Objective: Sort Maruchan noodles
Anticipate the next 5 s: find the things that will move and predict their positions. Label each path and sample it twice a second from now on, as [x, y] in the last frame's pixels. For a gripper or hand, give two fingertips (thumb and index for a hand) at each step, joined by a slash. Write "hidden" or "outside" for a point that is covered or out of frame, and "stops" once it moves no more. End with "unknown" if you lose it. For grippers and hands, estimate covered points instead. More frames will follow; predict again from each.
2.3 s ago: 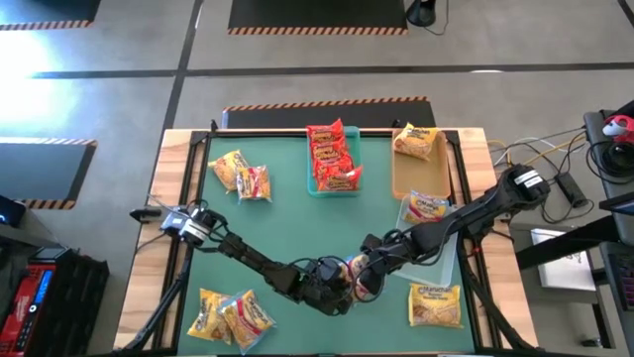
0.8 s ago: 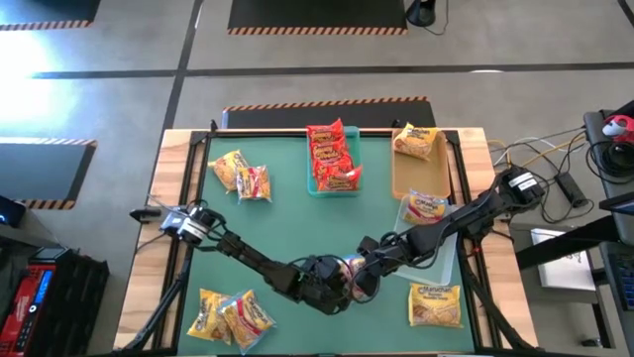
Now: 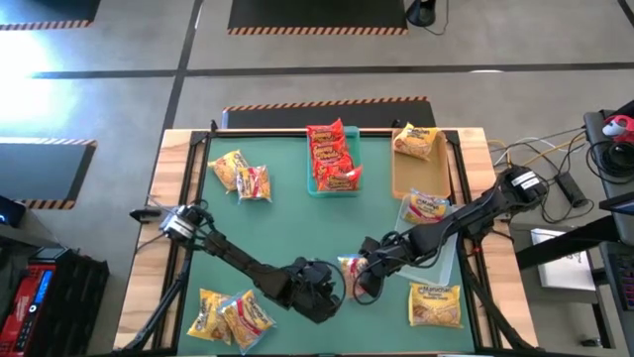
robot's left gripper: [332, 278]/[336, 282] [327, 279]/[330, 282] [336, 273]/[339, 276] [346, 280]/[349, 284] [345, 281]/[348, 285] [344, 282]/[346, 286] [343, 282]/[346, 286] [343, 282]/[346, 285] [345, 279]/[348, 283] [342, 276]/[345, 280] [337, 273]/[341, 277]

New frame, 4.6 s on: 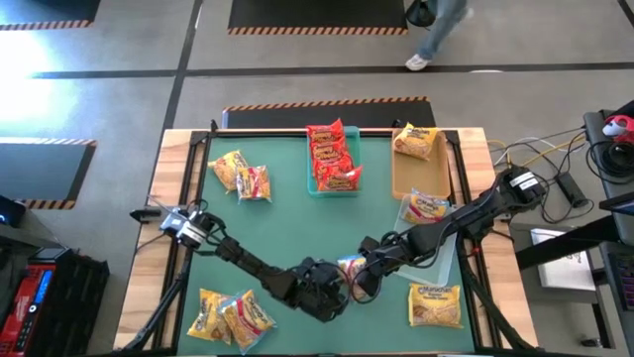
hand on the left: outside outside outside [256, 48]/[261, 54] [216, 100]/[212, 105] [216, 86]/[212, 91] [212, 77]/[207, 83] outside outside outside outside
robot's right gripper: [360, 278]/[363, 274] [361, 276]/[362, 275] [361, 276]/[362, 275] [361, 275]/[361, 275] [361, 281]/[364, 276] [360, 282]/[366, 275] [355, 277]/[361, 270] [355, 279]/[361, 273] [361, 282]/[367, 274] [360, 279]/[368, 268] [363, 271]/[371, 258]

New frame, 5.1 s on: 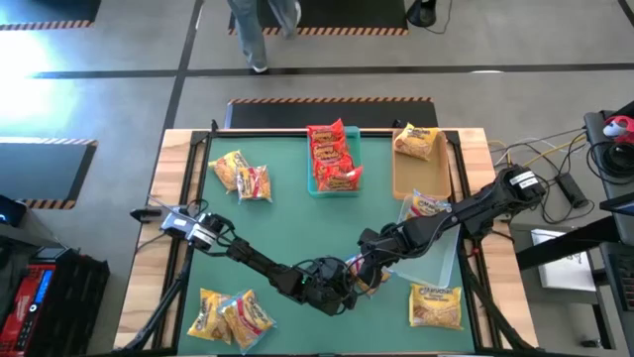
pink and yellow noodle packet: [366, 274] [365, 274] [365, 275] [364, 274] [363, 270] [384, 234] [411, 220] [423, 225] [423, 231] [424, 235] [425, 237]
robot's left gripper: [347, 275]/[350, 278] [347, 275]/[350, 278] [348, 274]/[351, 277] [341, 271]/[344, 273] [337, 273]/[341, 276] [337, 273]/[341, 276] [335, 272]/[339, 275] [336, 270]/[340, 272] [336, 267]/[340, 270] [336, 270]/[340, 272] [334, 277]/[338, 280]
robot's right gripper: [363, 271]/[371, 258] [359, 278]/[367, 265] [360, 275]/[363, 268] [361, 274]/[363, 268] [356, 271]/[358, 267] [366, 229]/[368, 223] [404, 216]/[406, 211] [420, 228]/[422, 223] [426, 228]/[430, 219] [414, 252]/[419, 244] [434, 304]/[436, 296]

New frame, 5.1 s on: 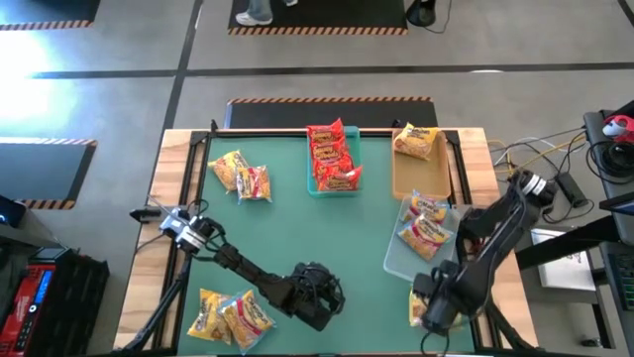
yellow noodle packet: [436, 306] [436, 306] [436, 306] [435, 306] [423, 306] [377, 302] [358, 291] [348, 284] [347, 282] [345, 276] [343, 248]
robot's left gripper: [334, 278]/[338, 281] [335, 286]/[339, 289] [337, 292]/[340, 295] [336, 293]/[340, 297] [336, 293]/[340, 296] [336, 294]/[339, 297] [334, 297]/[337, 301] [329, 298]/[333, 302] stops
robot's right gripper: [437, 307]/[439, 299] [448, 318]/[450, 311] [432, 322]/[433, 317] [445, 322]/[446, 318] [434, 325]/[435, 320] [377, 312]/[377, 308] [353, 282]/[353, 279] [348, 276]/[348, 272] [356, 296]/[355, 292] [353, 285]/[352, 281] [347, 255]/[348, 252]

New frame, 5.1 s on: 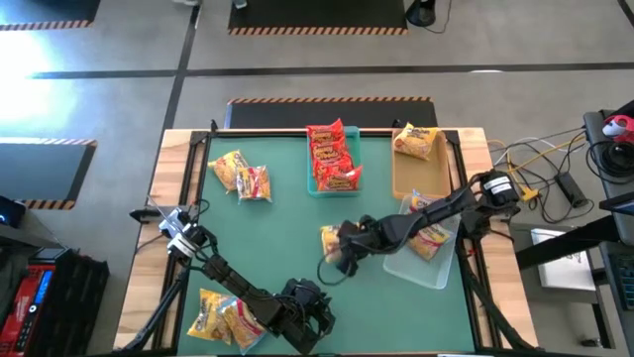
robot's left gripper: [327, 295]/[331, 298] [328, 292]/[332, 295] [337, 261]/[341, 263] [349, 234]/[353, 236] [349, 235]/[353, 236] [350, 237]/[354, 239] [349, 245]/[354, 247] [343, 252]/[347, 254] [340, 258]/[345, 259] [339, 257]/[343, 259] [334, 259]/[338, 260]
robot's right gripper: [345, 248]/[347, 246] [340, 238]/[341, 235] [366, 231]/[366, 228] [365, 213]/[366, 210] [363, 212]/[364, 209] [362, 206]/[362, 203] [362, 200]/[363, 197] [362, 201]/[363, 198] [359, 221]/[360, 217] [360, 225]/[362, 216] [358, 231]/[361, 222]

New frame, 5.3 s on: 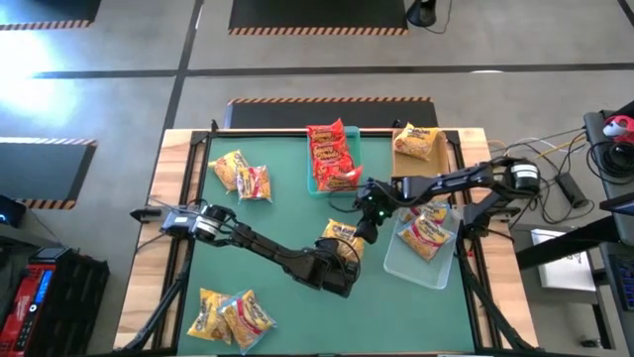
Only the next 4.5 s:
yellow noodle packet: [343, 242] [341, 243] [340, 243] [339, 244] [338, 245] [333, 239] [344, 213] [360, 181] [382, 157] [412, 145]
robot's left gripper: [332, 261]/[337, 262] [332, 261]/[336, 262] [332, 260]/[336, 261] [331, 259]/[335, 260] [326, 267]/[330, 268] [325, 269]/[329, 270] [323, 271]/[328, 272] [325, 267]/[329, 267] [326, 256]/[331, 256] [325, 250]/[330, 250]
robot's right gripper: [354, 235]/[357, 227] [349, 242]/[351, 235] [345, 243]/[347, 236] [344, 243]/[345, 238] [344, 243]/[345, 239] [340, 241]/[341, 237] [331, 211]/[332, 207] [353, 176]/[354, 172] [391, 157]/[393, 151] [419, 141]/[422, 136]

